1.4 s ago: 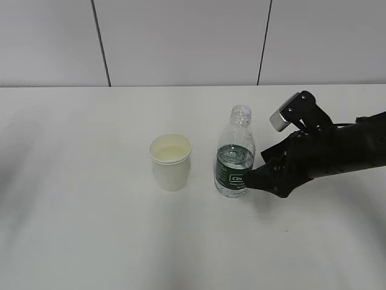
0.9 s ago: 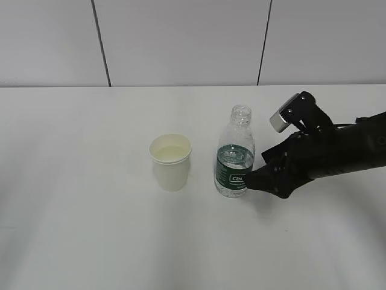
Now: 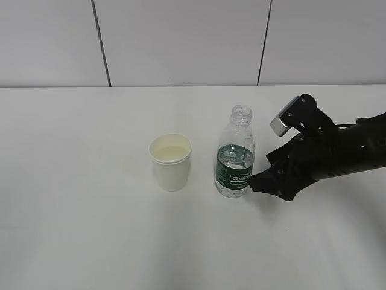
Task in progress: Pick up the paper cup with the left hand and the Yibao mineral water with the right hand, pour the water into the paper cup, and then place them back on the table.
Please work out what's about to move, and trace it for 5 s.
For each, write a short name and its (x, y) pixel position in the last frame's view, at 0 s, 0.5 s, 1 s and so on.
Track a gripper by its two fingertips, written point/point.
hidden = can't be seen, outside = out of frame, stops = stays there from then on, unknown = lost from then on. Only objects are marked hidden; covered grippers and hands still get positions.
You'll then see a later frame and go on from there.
robot's right gripper: (252, 183)/(267, 163) (253, 183)/(267, 163) (259, 182)/(273, 160) (274, 157)/(293, 140) (290, 124)/(313, 107) (339, 63)/(372, 48) outside outside stops

